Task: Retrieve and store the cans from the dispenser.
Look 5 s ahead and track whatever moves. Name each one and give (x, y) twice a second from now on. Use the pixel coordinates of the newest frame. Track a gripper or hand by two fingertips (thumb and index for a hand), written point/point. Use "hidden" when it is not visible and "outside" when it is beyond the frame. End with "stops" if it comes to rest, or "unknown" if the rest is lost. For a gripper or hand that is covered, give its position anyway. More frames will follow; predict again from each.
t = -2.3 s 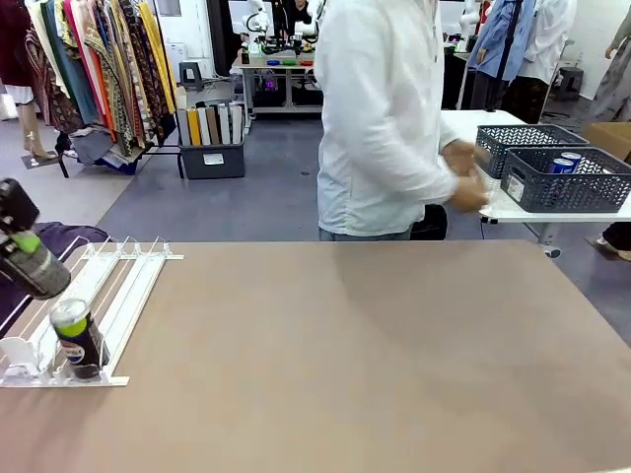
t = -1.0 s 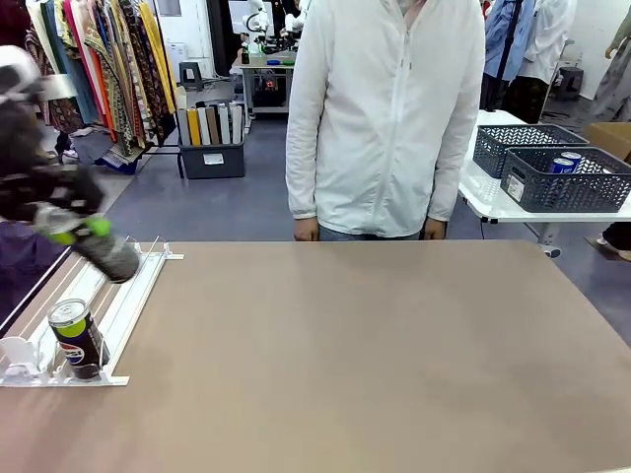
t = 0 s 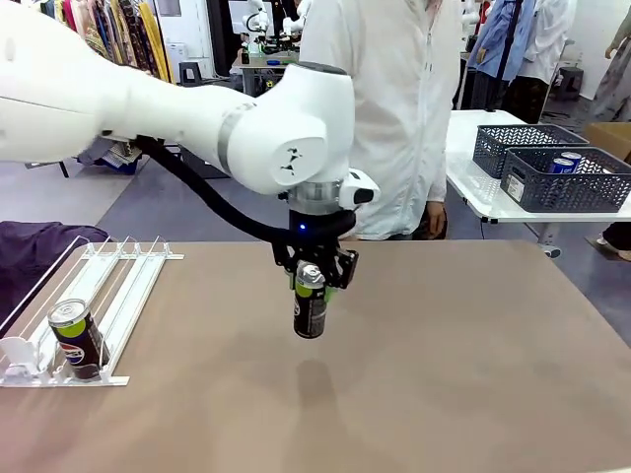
black and green Pepsi can: (310, 301) (317, 306) (319, 310) (318, 313) stops
dark gray plastic basket: (529, 152) (529, 152) (536, 162) (547, 180) (558, 197) (491, 279) (514, 297) stops
hand on the left: outside (501, 143)/(506, 154) (494, 144)/(501, 160) (482, 145)/(493, 171) (470, 147)/(485, 181) (420, 201)/(418, 234) (414, 226)/(416, 250) (330, 238)/(324, 248) (314, 241)/(308, 251) (310, 248)/(304, 258) (315, 237)/(311, 253)
hand on the right: (431, 227)/(433, 237) (464, 148)/(467, 157) (488, 124)/(493, 131) (506, 137)/(513, 140) (525, 151)/(533, 149) (490, 219)/(502, 214) (492, 232)/(502, 227) (421, 237)/(429, 242) outside outside outside
robot's left gripper: (326, 298)/(297, 286) (339, 300)/(310, 290) (336, 310)/(307, 299) (342, 305)/(301, 289) (338, 266)/(291, 257) (223, 176)/(183, 197) (35, 169)/(28, 219) outside outside outside (55, 248)/(7, 269)

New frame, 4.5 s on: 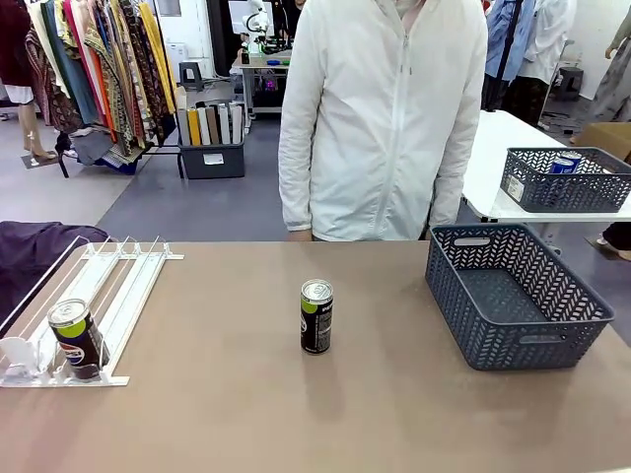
black and green Pepsi can: (317, 316) (317, 316) (317, 316) (347, 291) (472, 227) (497, 264) stops
black and green Pepsi can: (79, 339) (79, 339) (79, 339) (79, 339) (79, 339) (79, 339) (80, 337) (69, 285) (63, 251) (66, 250) (149, 255)
hand on the left: (310, 248)/(304, 258) (315, 237)/(311, 253) (325, 262)/(322, 280) (359, 254)/(357, 271) (479, 191)/(485, 211) (480, 236)/(502, 244) (365, 221)/(366, 224) (319, 228)/(313, 232) (322, 239)/(316, 245) (327, 241)/(321, 249) (308, 246)/(302, 255)
hand on the right: outside outside (405, 246)/(411, 254) (413, 245)/(418, 253) (418, 243)/(424, 251) outside outside outside outside outside outside
robot's left gripper: outside (55, 248)/(7, 269) (78, 289)/(18, 293) (99, 313)/(44, 316) (104, 325)/(50, 328) (99, 326)/(59, 328) (96, 326)/(60, 328) (80, 283)/(42, 284) (66, 220)/(32, 234) (71, 226)/(36, 240) (134, 218)/(100, 229)

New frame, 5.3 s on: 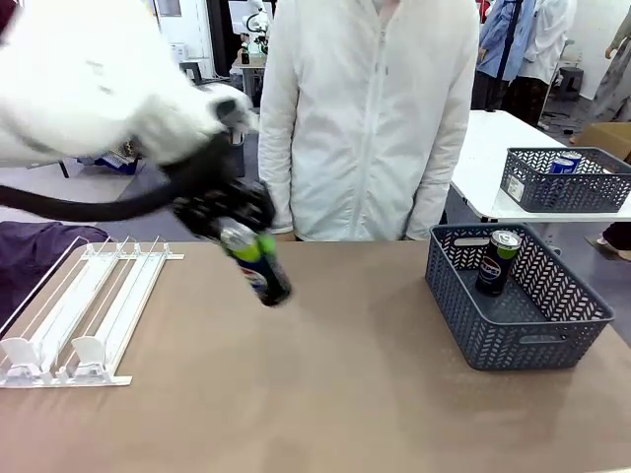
black and green Pepsi can: (255, 264) (300, 301) (309, 317) (307, 319) (307, 319) (307, 319) (308, 318) (430, 223) (461, 262) stops
hand on the left: (292, 247)/(286, 256) outside outside outside outside (313, 240)/(297, 251) (321, 286)/(305, 305) (431, 185)/(427, 210) (473, 235)/(485, 244) (396, 205)/(388, 221) (348, 225)/(342, 234)
hand on the right: outside (395, 246)/(401, 254) outside outside outside outside (413, 238)/(420, 247) outside outside outside outside
robot's left gripper: (264, 246)/(231, 249) (322, 299)/(293, 290) (325, 313)/(297, 302) (326, 310)/(293, 296) (321, 265)/(275, 257) (198, 204)/(156, 222) (28, 182)/(25, 233) outside outside stops

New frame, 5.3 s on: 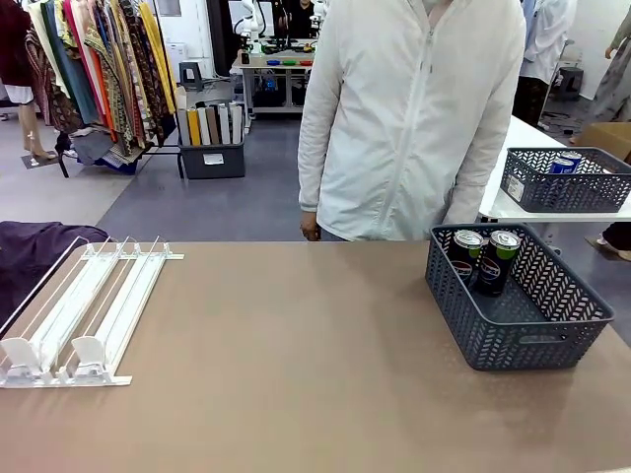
black and green Pepsi can: (498, 263) (498, 263) (498, 263) (484, 245) (469, 190) (505, 119) (498, 110) (494, 136) (492, 146) stops
black and green Pepsi can: (461, 263) (461, 263) (461, 263) (452, 247) (451, 194) (502, 123) (502, 115) (498, 140) (496, 150) stops
dark gray plastic basket: (514, 297) (514, 297) (514, 297) (500, 275) (488, 208) (537, 123) (532, 113) (530, 141) (529, 153) stops
hand on the left: (318, 237)/(314, 242) (335, 235)/(329, 243) (393, 229)/(388, 249) (430, 223)/(433, 255) (432, 178)/(444, 201) (511, 116)/(521, 128) (512, 108)/(523, 116) (494, 133)/(498, 144) (421, 188)/(416, 201) (300, 248)/(294, 257) (289, 247)/(284, 256)
hand on the right: outside outside (472, 229)/(486, 233) (492, 218)/(511, 216) (452, 164)/(471, 161) (477, 104)/(489, 99) (471, 101)/(478, 95) (468, 120)/(476, 117) (435, 177)/(444, 183) (409, 241)/(417, 249) (414, 245)/(421, 253)

